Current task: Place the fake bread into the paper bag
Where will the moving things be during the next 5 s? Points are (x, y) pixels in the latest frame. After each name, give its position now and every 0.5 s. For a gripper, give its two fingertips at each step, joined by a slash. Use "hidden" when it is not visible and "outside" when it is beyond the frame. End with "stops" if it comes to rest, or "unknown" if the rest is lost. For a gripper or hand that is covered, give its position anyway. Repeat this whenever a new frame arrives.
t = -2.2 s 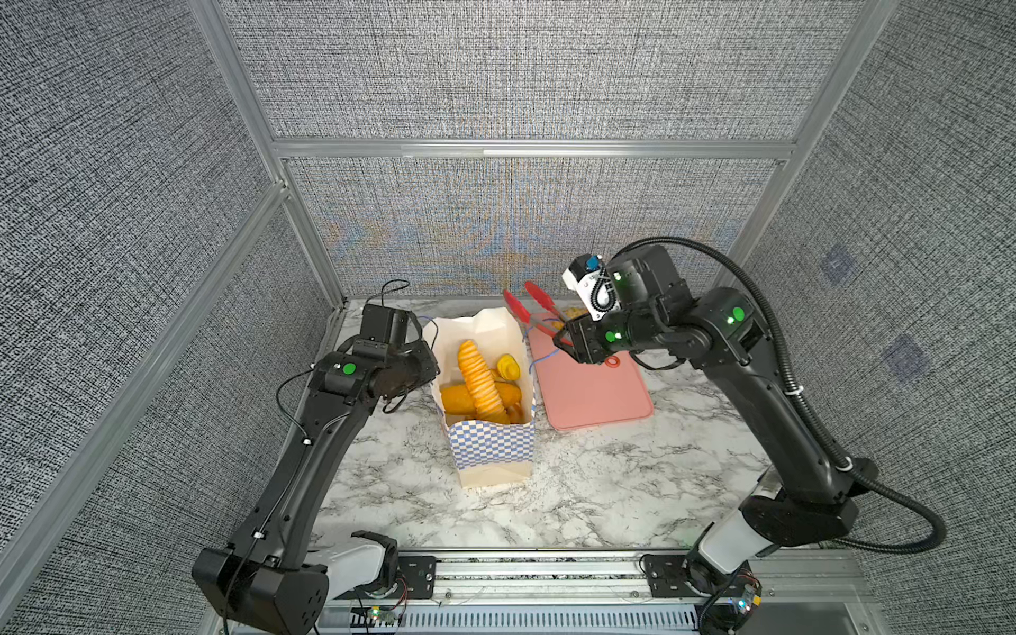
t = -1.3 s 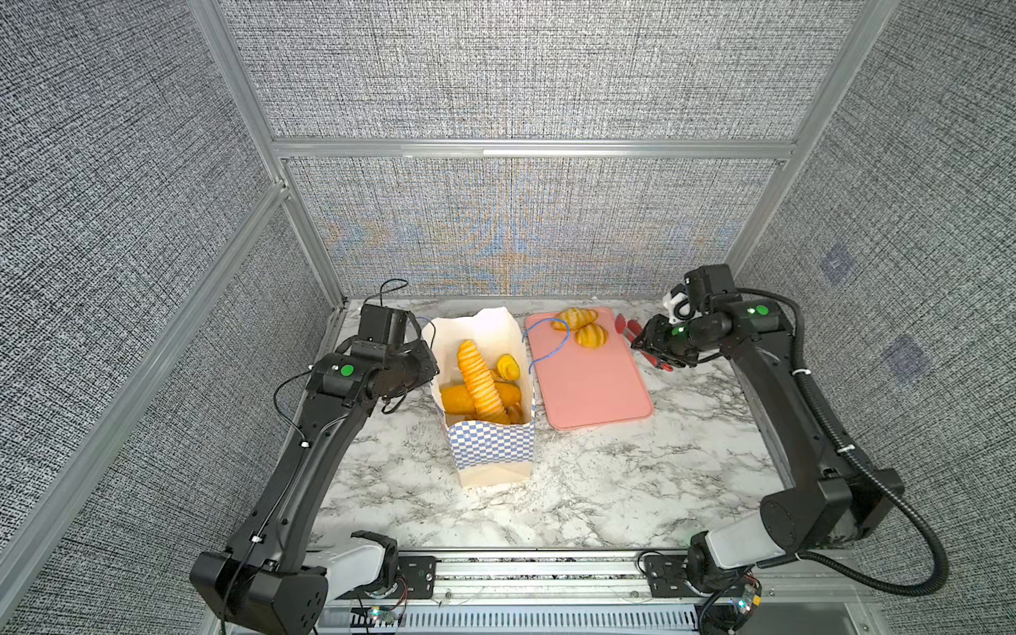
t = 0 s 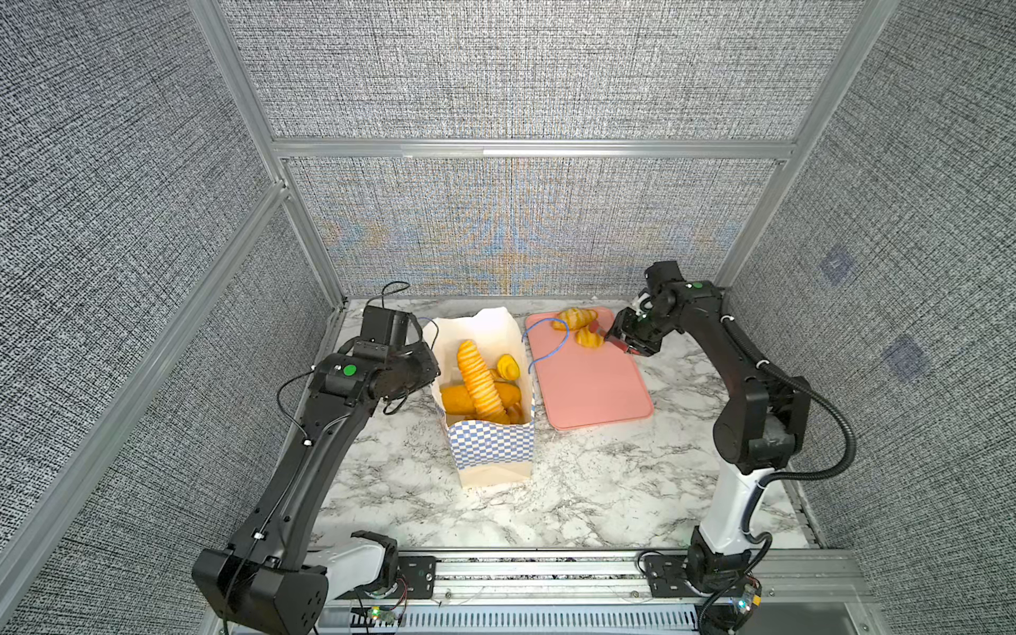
red kitchen tongs: (618, 340) (611, 335) (608, 334) (608, 338) (612, 342) (616, 334) (623, 311) (598, 286) (553, 304) (539, 335) (543, 346)
round ridged bread bun: (589, 338) (588, 338) (587, 337) (587, 338) (592, 342) (596, 331) (598, 303) (562, 269) (505, 286) (490, 319) (505, 356)
robot's right gripper: (606, 339)/(624, 350) (601, 336)/(621, 346) (597, 336)/(617, 346) (601, 344)/(615, 351) (609, 347)/(621, 353) (617, 342)/(630, 347) (628, 322)/(640, 328) (610, 300)/(623, 303) (560, 310)/(572, 306) (552, 360)/(566, 351) (551, 365)/(570, 351)

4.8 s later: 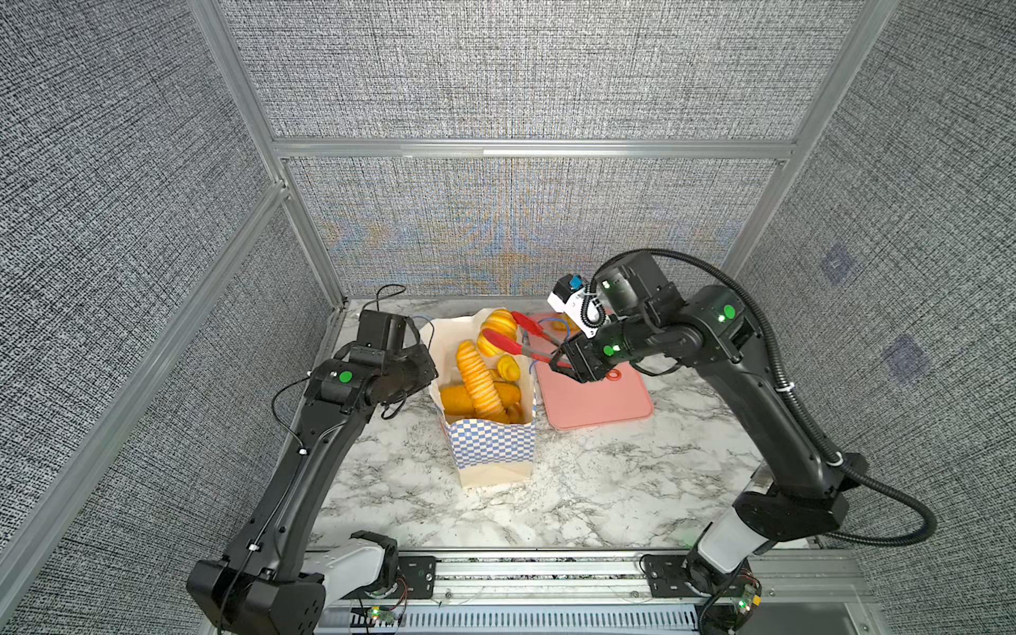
red kitchen tongs: (543, 348) (543, 343) (553, 316) (587, 286) (617, 302) (609, 317) (602, 322) (599, 321) (597, 319) (599, 322) (611, 329)
round ridged bread bun: (498, 333) (516, 391) (511, 405) stops
robot's right gripper: (552, 364)/(570, 352) (550, 363)/(570, 348) (555, 336)/(575, 325) (584, 298)/(603, 298) (610, 305)/(626, 314) (599, 316)/(611, 329) (589, 318)/(600, 333) (586, 314)/(597, 329) (583, 312)/(594, 327) (585, 317)/(595, 331) (595, 323)/(605, 337)

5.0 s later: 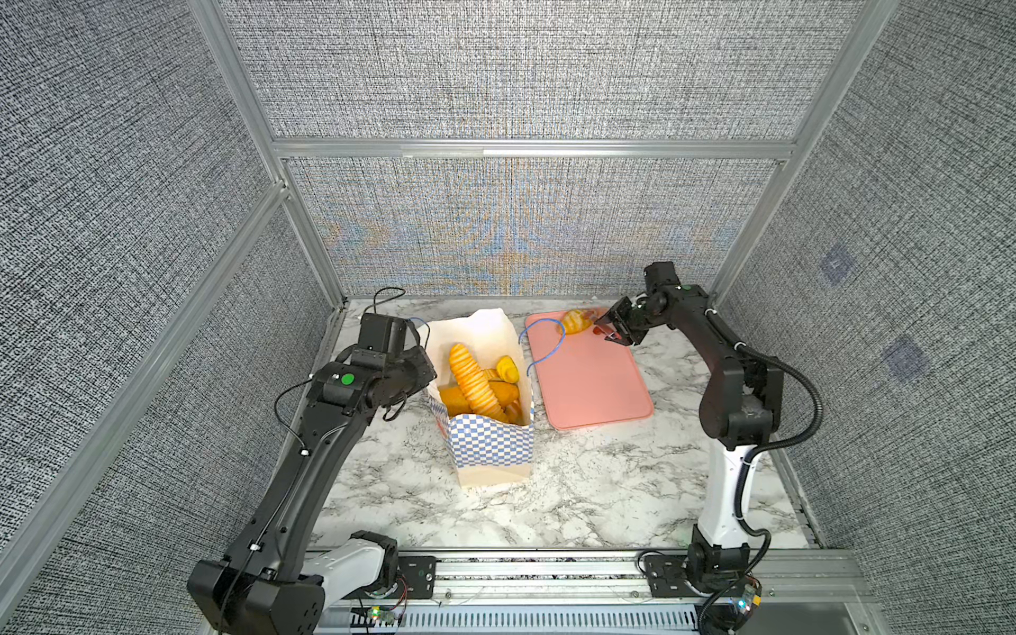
red kitchen tongs: (611, 329) (605, 325) (600, 322) (597, 323) (598, 327) (604, 320) (608, 298) (583, 271) (552, 296) (551, 336) (557, 346)
fake croissant: (576, 321) (576, 321) (576, 321) (574, 322) (574, 324) (578, 314) (580, 282) (544, 237) (497, 267) (495, 316) (505, 349)
robot's right gripper: (595, 323)/(605, 337) (594, 316)/(604, 331) (590, 314)/(601, 330) (588, 317)/(598, 331) (591, 324)/(598, 335) (599, 325)/(606, 334) (616, 303)/(624, 310) (598, 282)/(607, 285) (562, 307)/(571, 305) (565, 353)/(575, 347) (563, 364)/(579, 354)

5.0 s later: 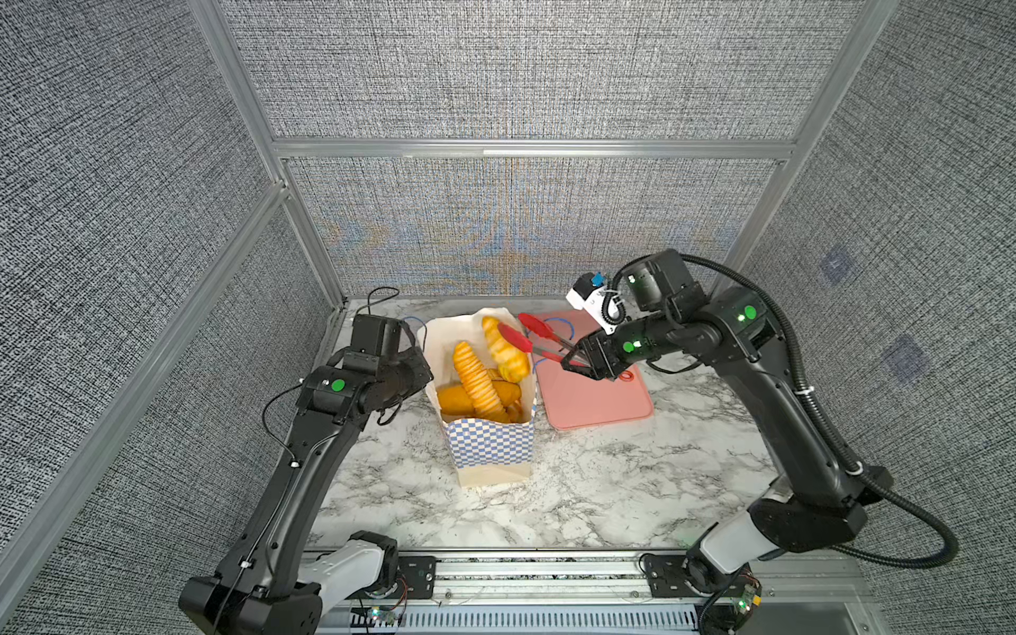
red kitchen tongs: (557, 346) (554, 341) (573, 308) (659, 327) (692, 379) (689, 422) (699, 434) (702, 436) (703, 437) (703, 437) hidden
fake croissant: (505, 349) (518, 402) stops
robot's left gripper: (422, 372)/(423, 372) (421, 373)/(422, 372) (396, 382)/(436, 358) (358, 372)/(404, 348) (325, 375)/(363, 340) (336, 394)/(363, 356) (339, 393)/(366, 356) (340, 388)/(367, 353) (317, 381)/(352, 351) (329, 400)/(367, 381) (352, 394)/(390, 382)
robot's right gripper: (563, 364)/(579, 354) (561, 360)/(577, 350) (568, 327)/(585, 321) (650, 323)/(669, 328) (687, 385)/(706, 393) (679, 431)/(698, 440) (682, 440)/(707, 454) (687, 427)/(725, 448) (703, 363)/(747, 382) (681, 376)/(724, 384) (627, 400)/(664, 396)

